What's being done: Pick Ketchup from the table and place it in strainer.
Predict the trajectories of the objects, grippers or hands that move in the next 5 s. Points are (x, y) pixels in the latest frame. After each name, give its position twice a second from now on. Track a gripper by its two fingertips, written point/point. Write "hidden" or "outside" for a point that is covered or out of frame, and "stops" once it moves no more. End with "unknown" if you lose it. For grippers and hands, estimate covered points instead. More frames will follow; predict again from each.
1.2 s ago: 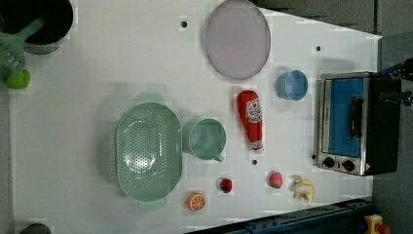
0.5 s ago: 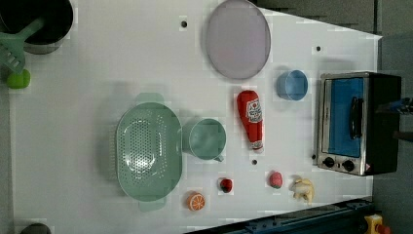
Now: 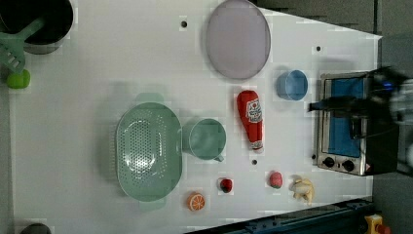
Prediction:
red ketchup bottle: (251, 118) (251, 118) (251, 118) (251, 118) (253, 114) (285, 106) (295, 105) (248, 115) (172, 150) (156, 148) (148, 149)
black robot gripper: (309, 107)/(334, 114) (270, 122)/(297, 121) (256, 123)/(281, 122) (242, 125)/(265, 123) (242, 123)/(262, 121) (271, 117)/(293, 117) (278, 116)/(302, 119) (229, 127)/(254, 132) (154, 161)/(178, 162) (142, 152)/(166, 153) (164, 131)/(193, 135)

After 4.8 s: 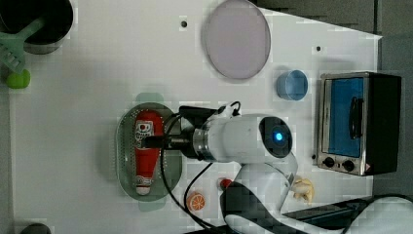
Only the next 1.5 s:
black robot gripper: (143, 142)/(171, 143) (207, 113)/(238, 124) (316, 85)/(341, 112) (380, 80)/(396, 114)

